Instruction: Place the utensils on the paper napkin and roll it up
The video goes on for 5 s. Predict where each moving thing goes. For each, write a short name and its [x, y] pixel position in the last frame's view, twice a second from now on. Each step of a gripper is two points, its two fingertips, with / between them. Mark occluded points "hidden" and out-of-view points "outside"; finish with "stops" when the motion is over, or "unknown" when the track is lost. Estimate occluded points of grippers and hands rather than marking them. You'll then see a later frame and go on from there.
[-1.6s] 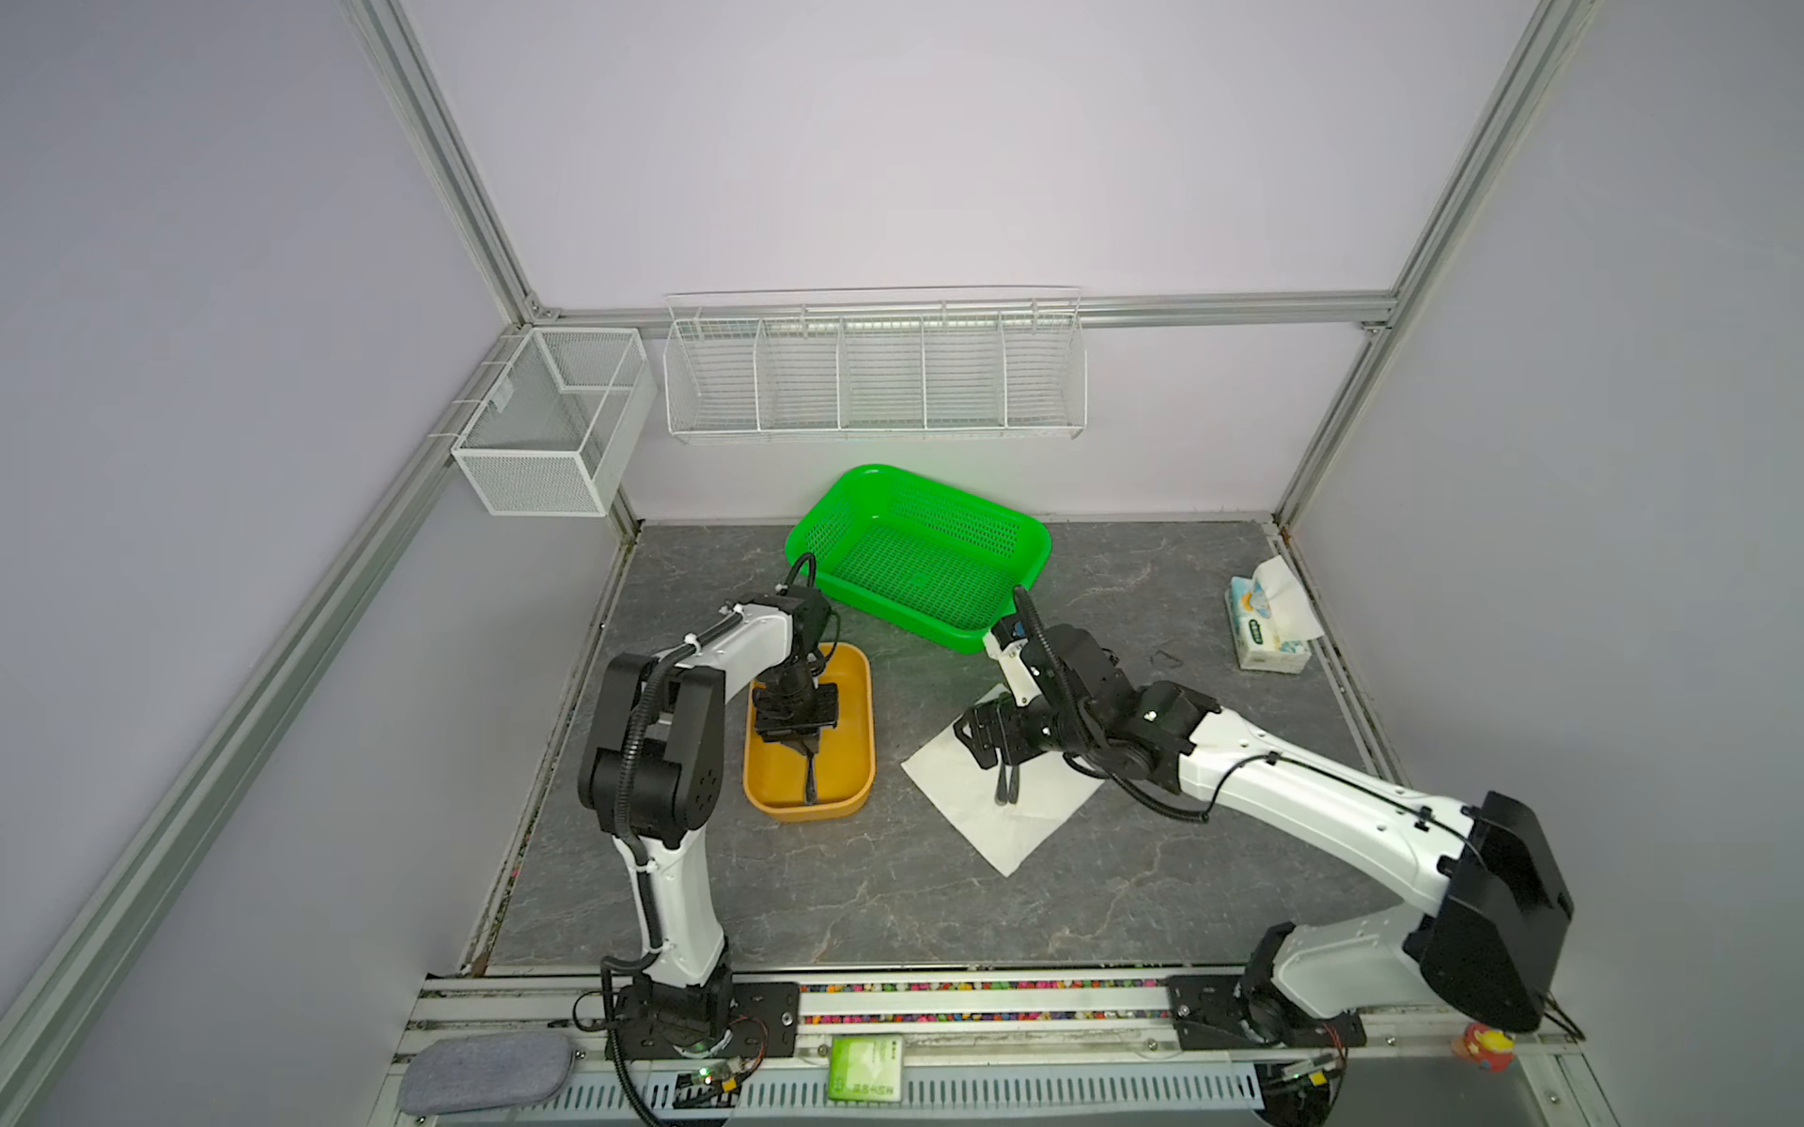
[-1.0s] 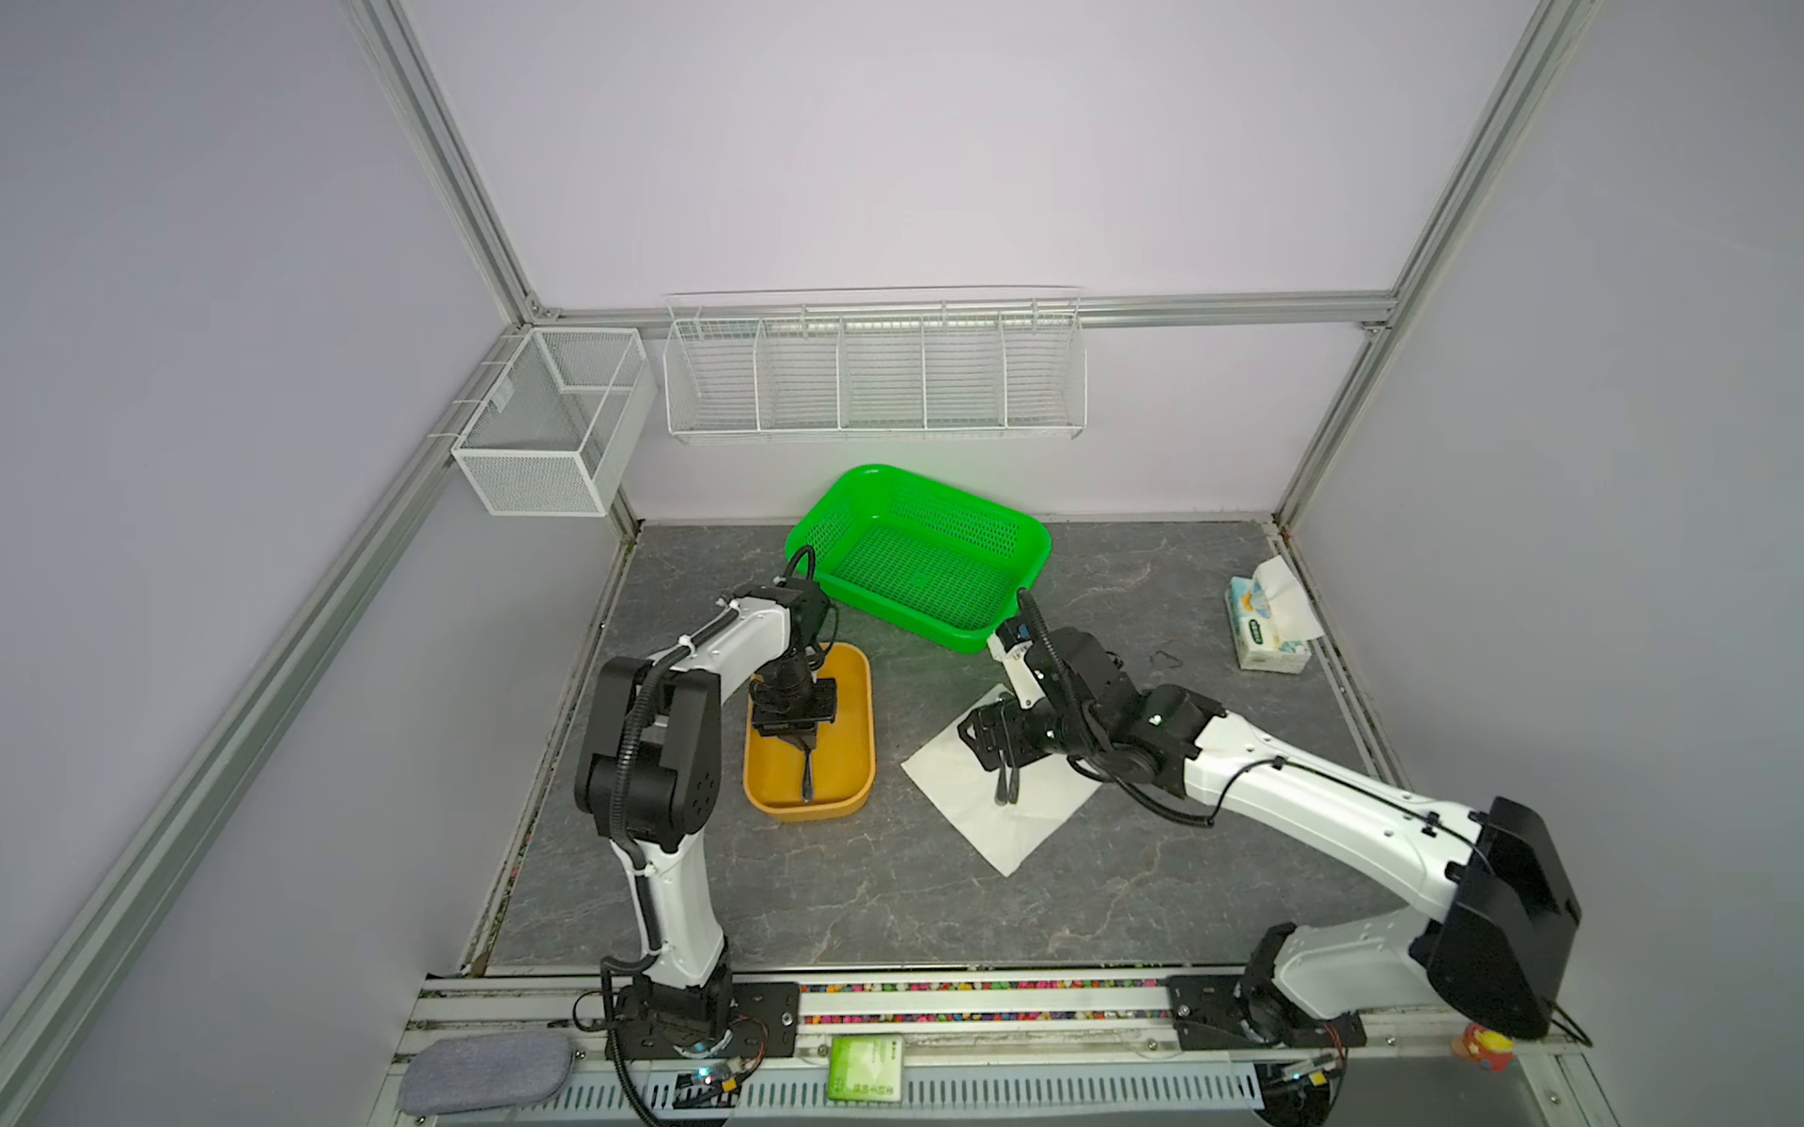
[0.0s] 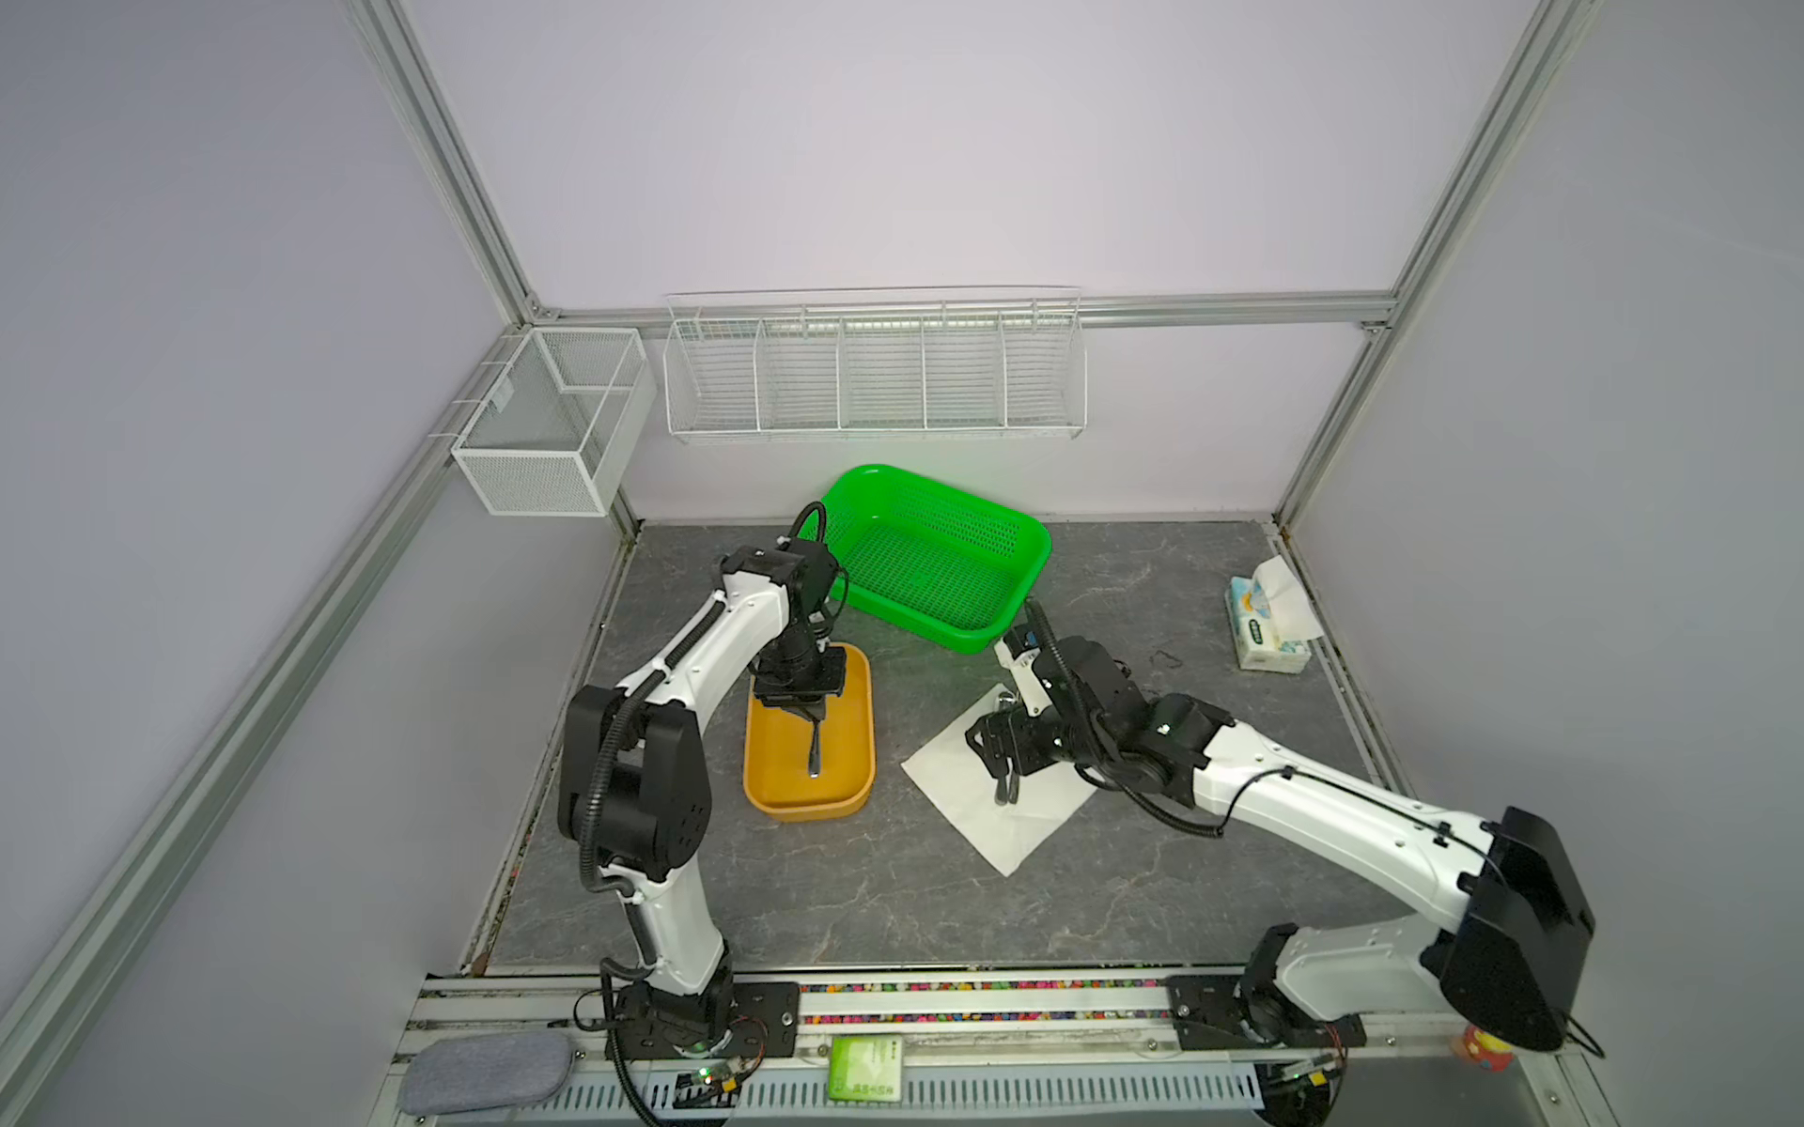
metal knife: [815, 718] [865, 726] [914, 734] [954, 739] [972, 743] stops
left gripper: [809, 718]/[823, 718] [858, 723]/[872, 723] [905, 729]/[919, 729] [945, 739]/[960, 739] [964, 743]/[978, 743] [975, 749]/[989, 749] [977, 749]/[991, 748] [978, 749]/[992, 747] [978, 749]/[994, 745] [974, 746]/[997, 739] [962, 747]/[987, 735]
right gripper: [967, 735]/[992, 775] [989, 728]/[1009, 772] [1007, 721]/[1025, 769] [1014, 722]/[1033, 770] [1022, 725]/[1039, 773] [1030, 727]/[1047, 778] [1032, 727]/[1049, 778] [1032, 727]/[1049, 778] [1032, 727]/[1049, 778] [1033, 727]/[1050, 778] [1046, 734]/[1063, 785]

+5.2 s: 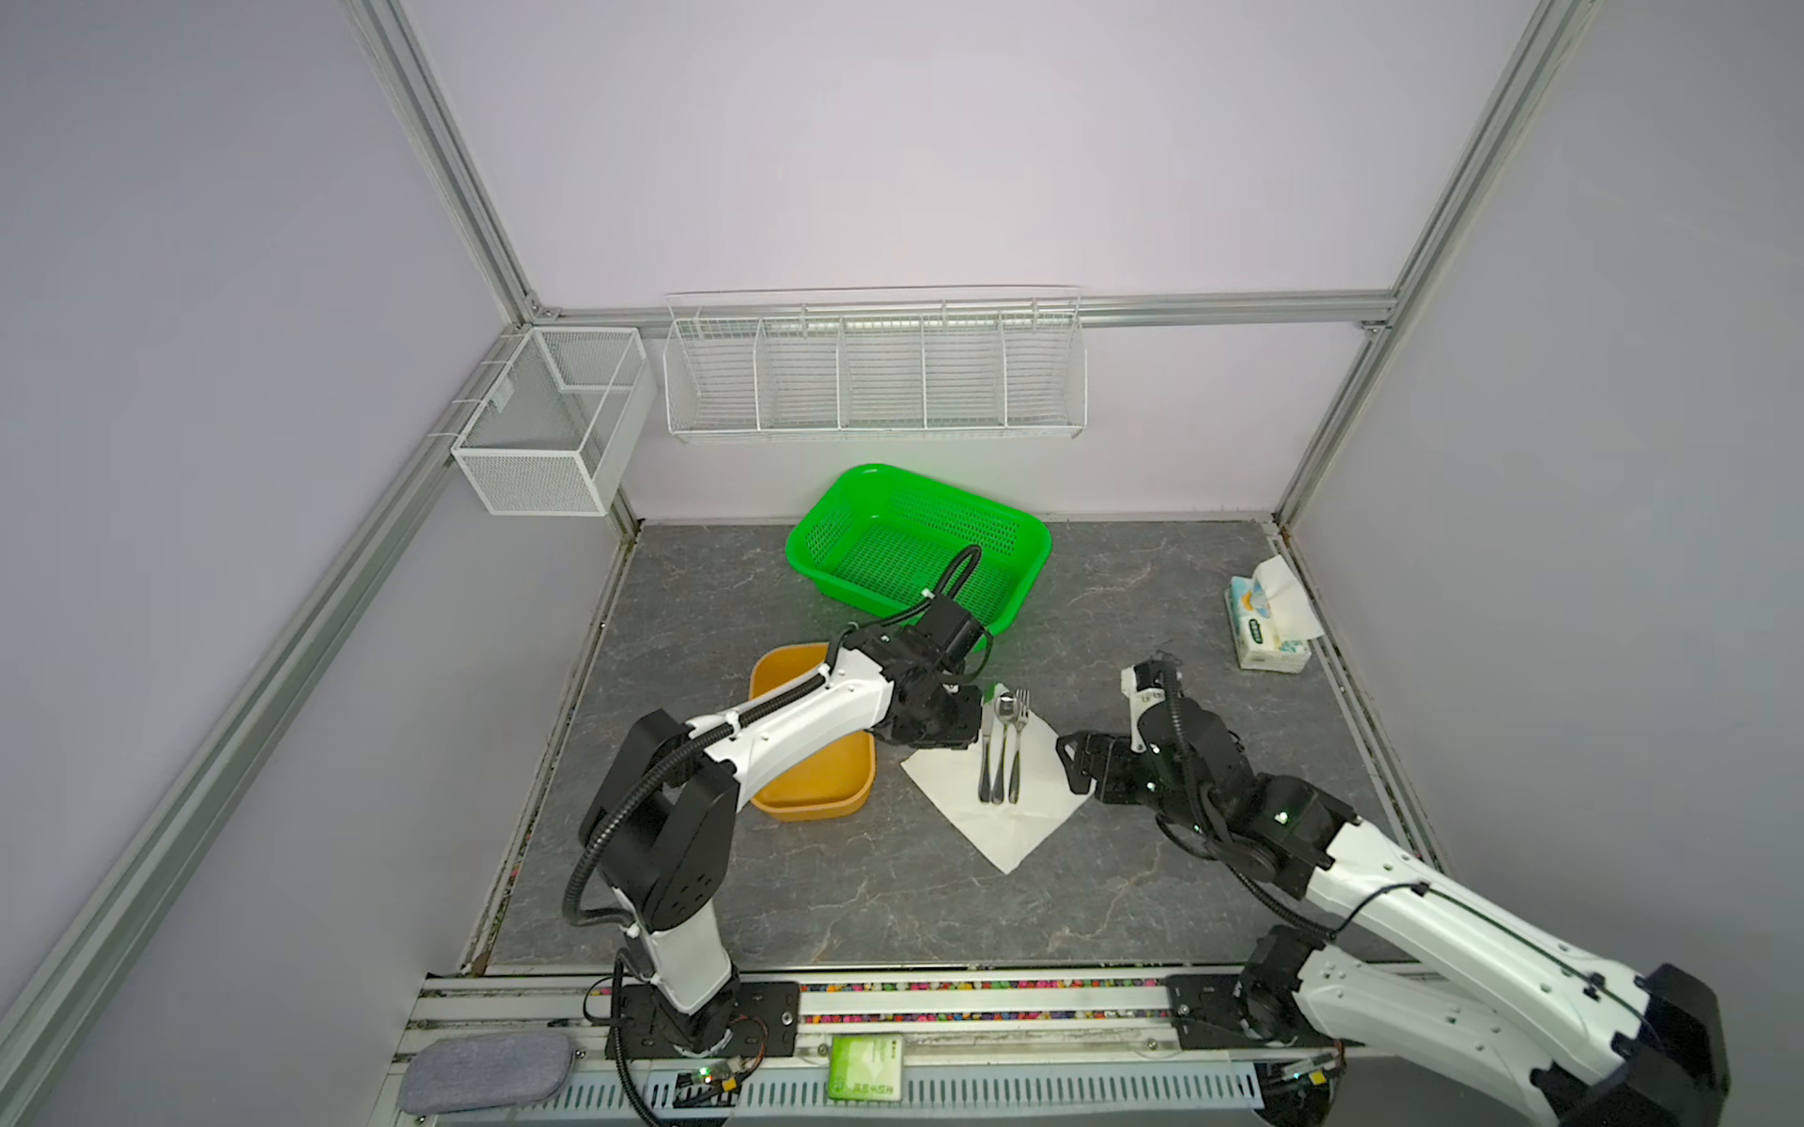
left gripper: [956, 749]/[978, 735] [926, 787]/[946, 767] [906, 797]/[923, 777] [882, 791]/[899, 771] [882, 783]/[899, 761] [894, 782]/[910, 760] [937, 791]/[951, 773] [976, 812]/[987, 798] stops
right gripper: [1057, 741]/[1074, 792] [1006, 812]/[1034, 845] [999, 854]/[1027, 882] [978, 850]/[1009, 878] [969, 836]/[1000, 864] [971, 814]/[1001, 841] [980, 787]/[1004, 813] [986, 780]/[1004, 805] [982, 776]/[1004, 803] [1001, 778]/[1018, 803] [1006, 789]/[1023, 811]

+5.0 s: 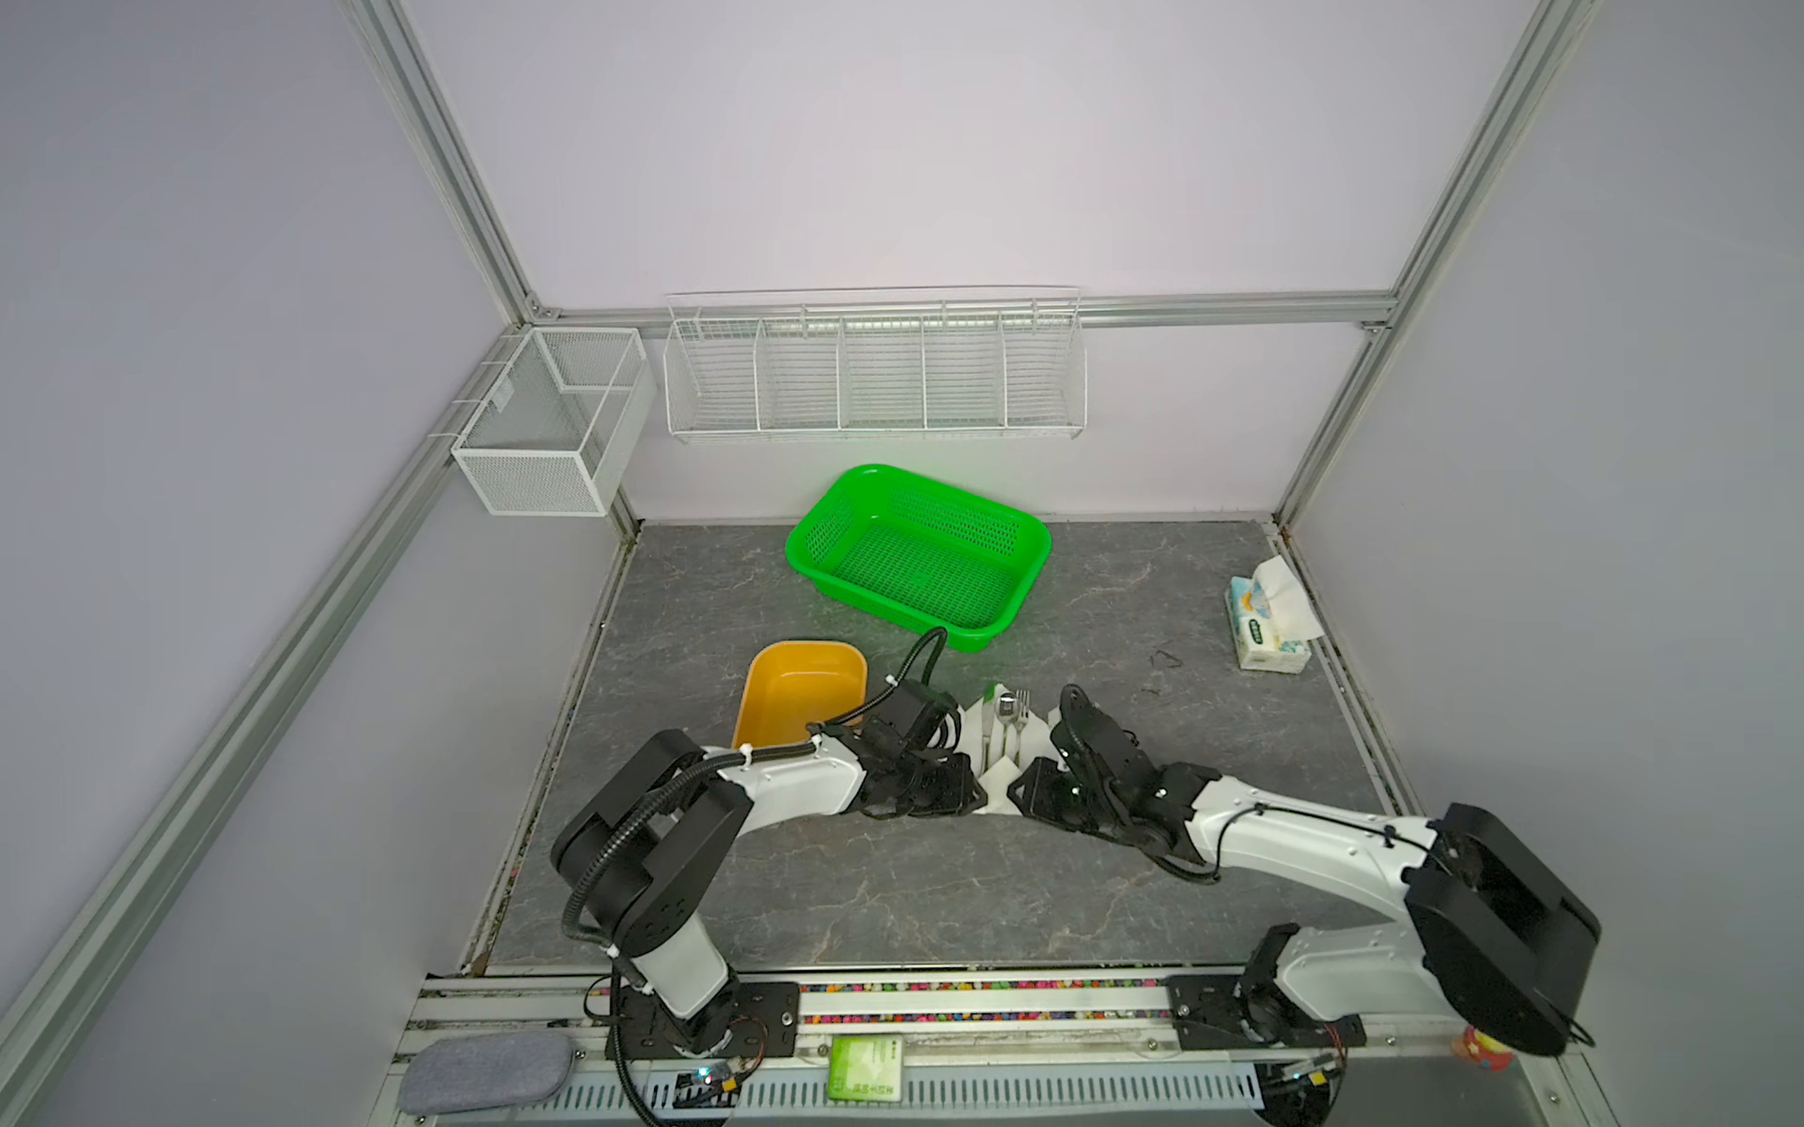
left gripper: [975, 809]/[987, 797] [970, 811]/[981, 800] [966, 811]/[977, 800] [964, 811]/[974, 800] [962, 811]/[971, 800] [961, 811]/[970, 800] [961, 811]/[970, 800] [961, 811]/[970, 800] [969, 798]/[979, 784] [991, 798]/[1002, 786] [1012, 806]/[1023, 797]

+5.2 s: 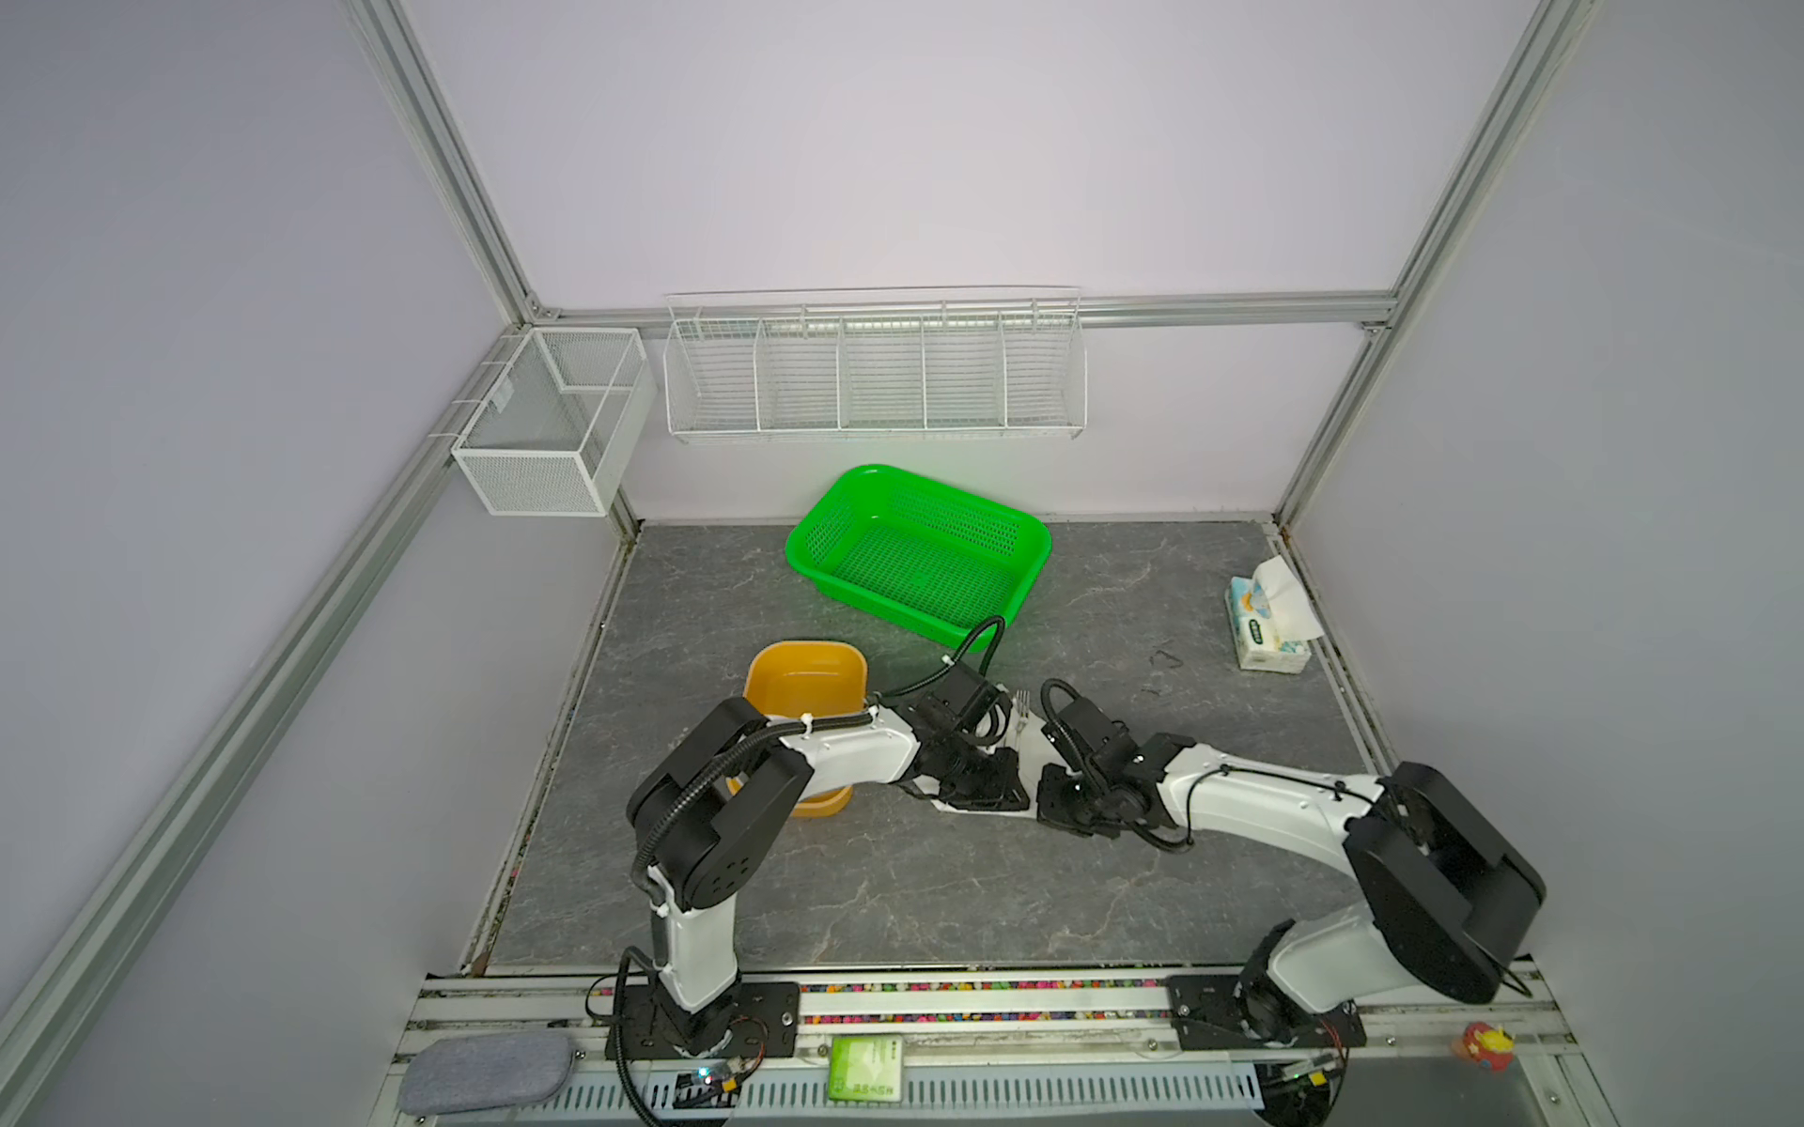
right gripper: [1037, 806]/[1046, 823] [1049, 796]/[1060, 813] [1072, 789]/[1084, 807] [1072, 785]/[1088, 805] [1060, 783]/[1081, 804] [1049, 780]/[1074, 803] [1042, 778]/[1066, 799] [1037, 772]/[1056, 787] [1036, 770]/[1048, 782] stops

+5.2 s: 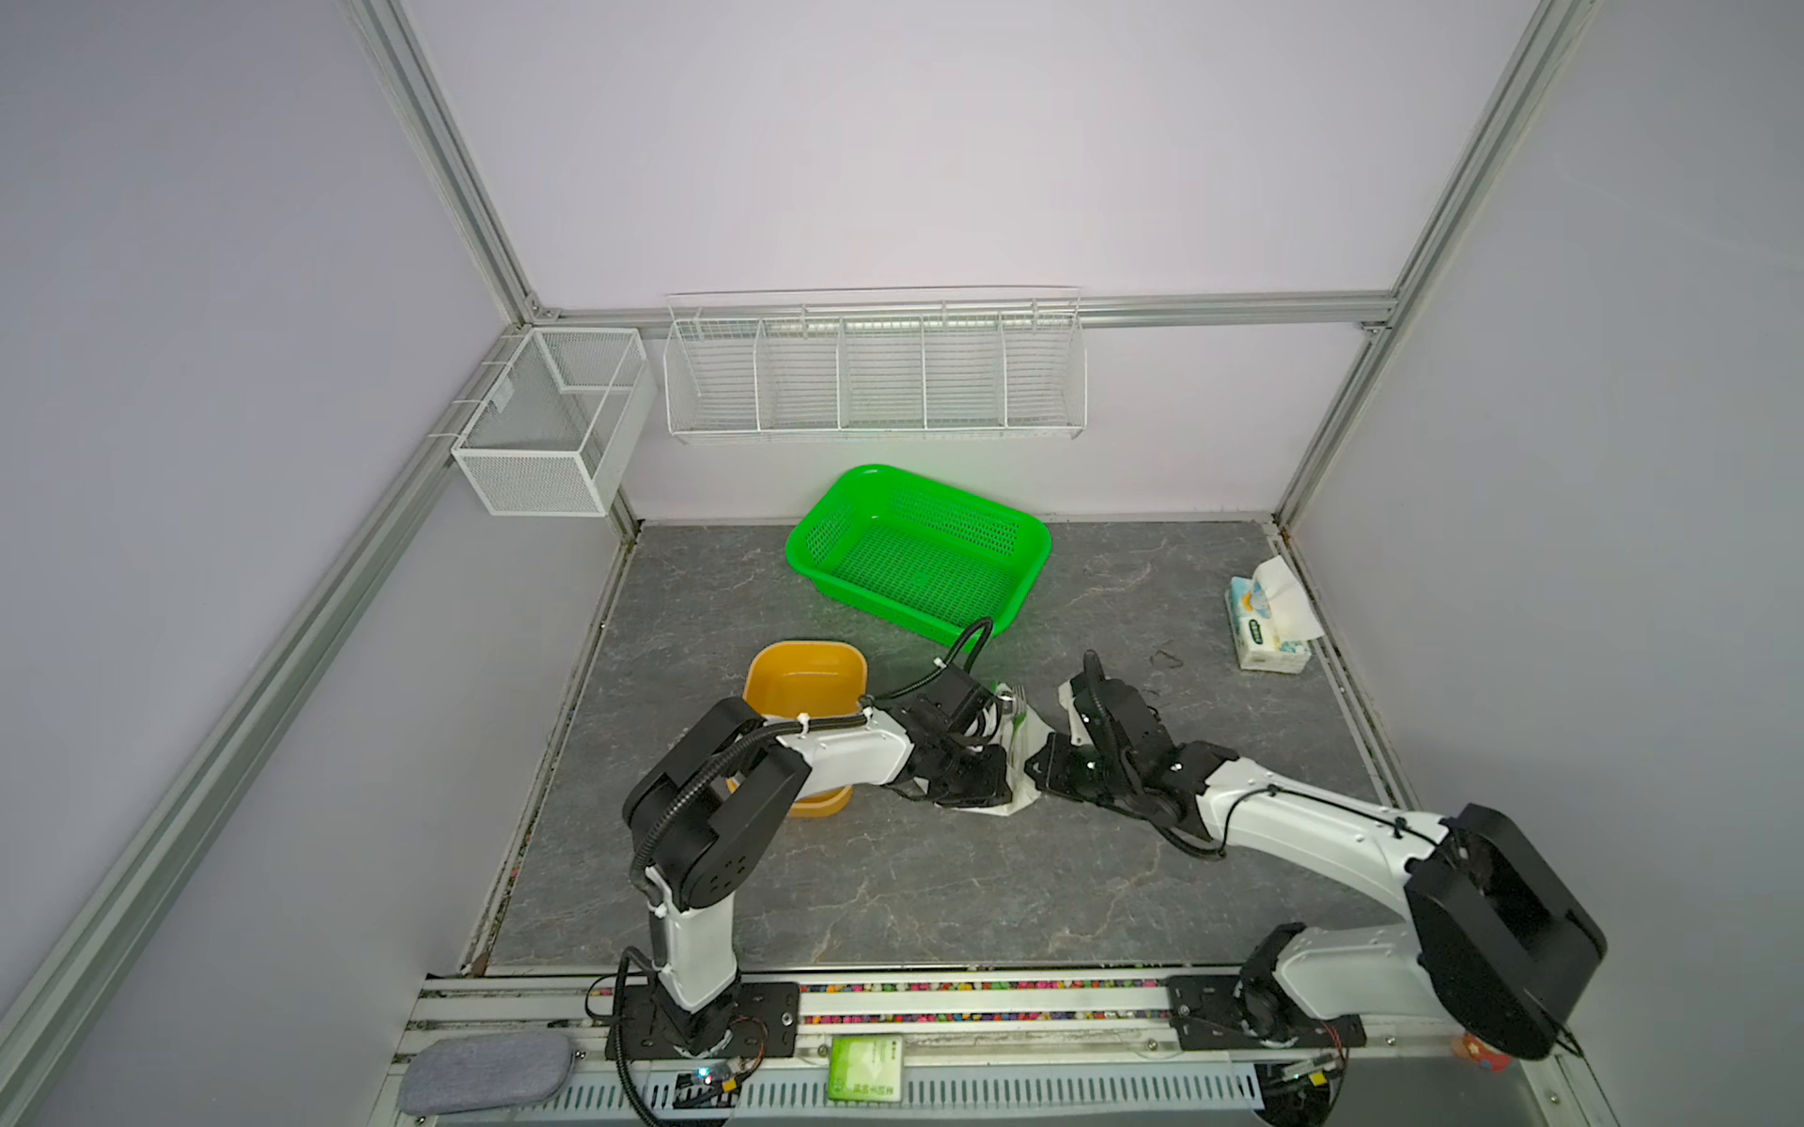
left gripper: [1001, 806]/[1012, 797] [993, 801]/[1004, 792] [985, 797]/[996, 786] [973, 791]/[984, 778] [956, 775]/[968, 760] [949, 757]/[963, 740] [960, 754]/[974, 739] [962, 756]/[975, 743] [958, 760]/[969, 748] stops
right gripper: [1026, 764]/[1034, 775] [1013, 762]/[1021, 774] [1001, 761]/[1007, 773] [990, 761]/[997, 772] [977, 763]/[985, 774] [966, 769]/[975, 781] [965, 777]/[975, 789] [962, 780]/[977, 795] [987, 779]/[1002, 797] [1015, 779]/[1028, 797] [1003, 782]/[1014, 797]

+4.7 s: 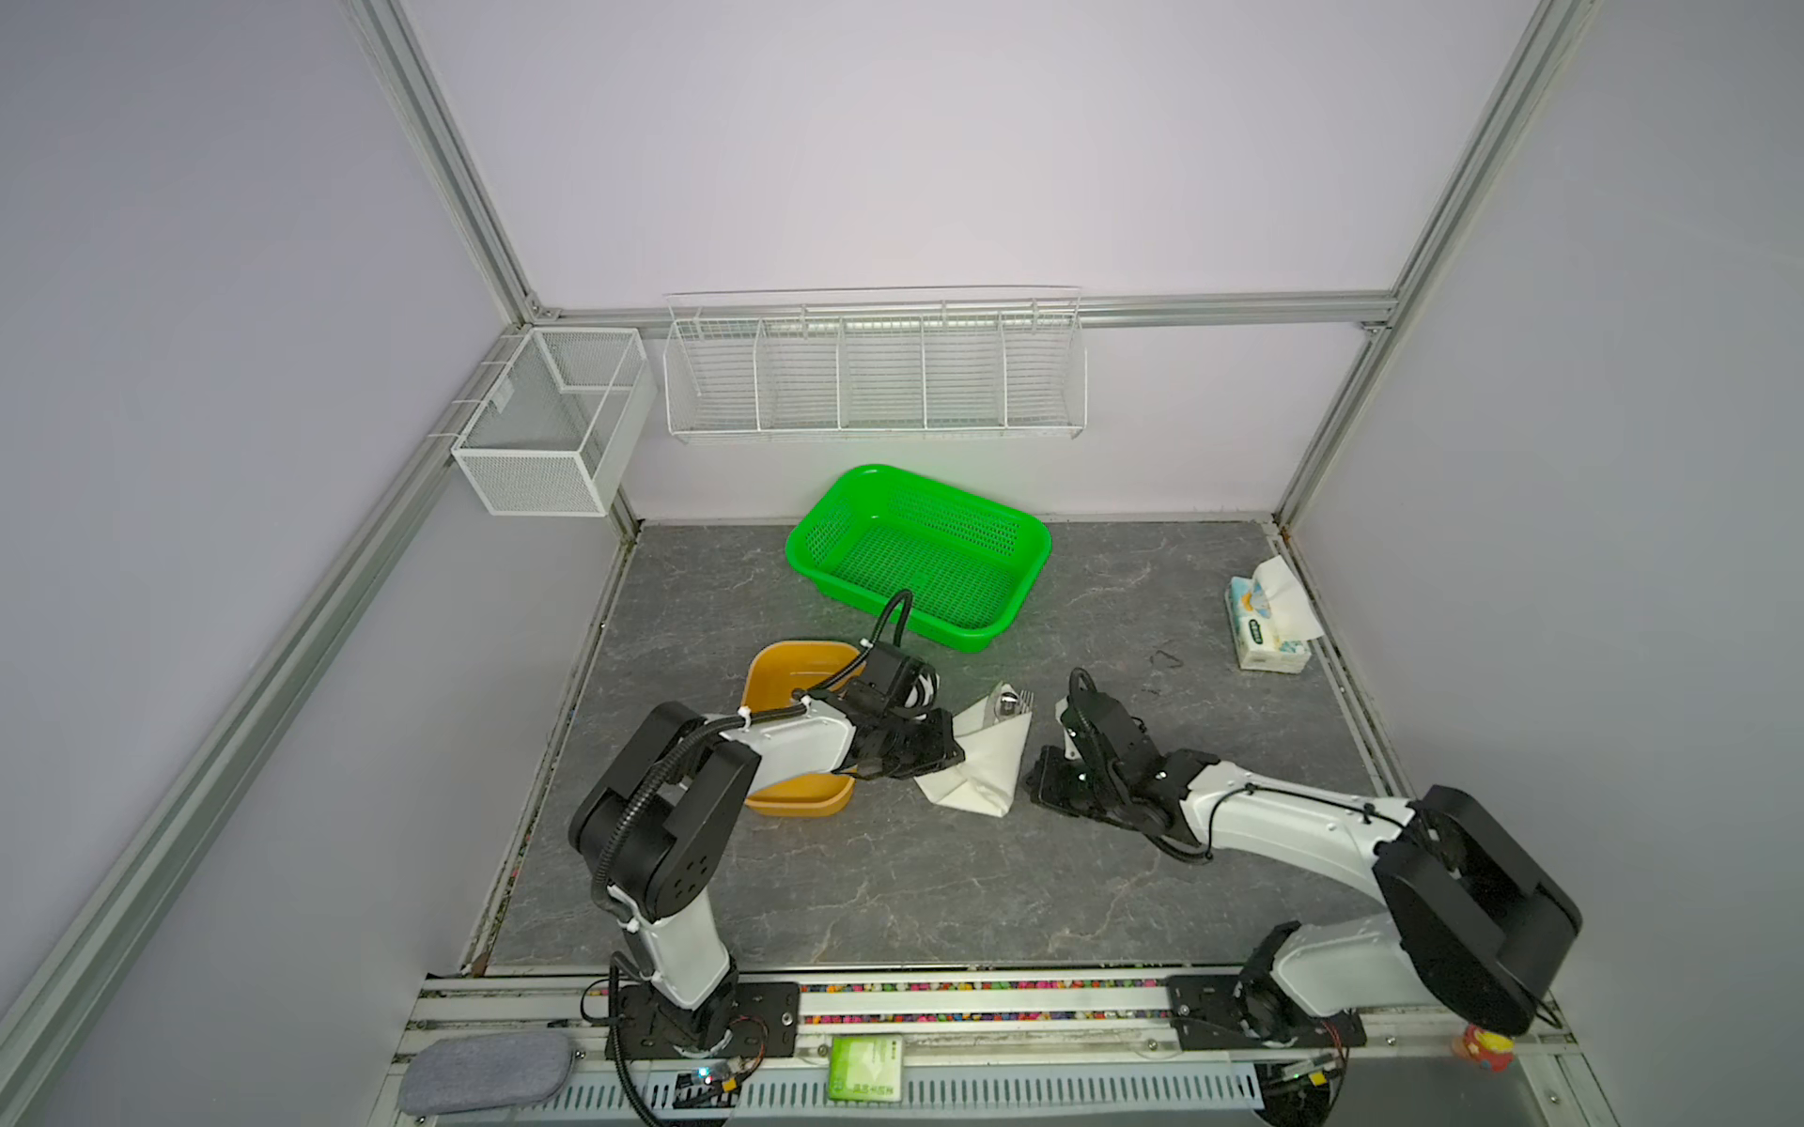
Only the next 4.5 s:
right gripper: [1023, 780]/[1034, 797] [989, 783]/[1001, 797] [984, 799]/[995, 811] [991, 796]/[1002, 807] [997, 802]/[1008, 813] [1049, 775]/[1063, 792] [1024, 783]/[1038, 798] [1000, 791]/[1012, 804] stops

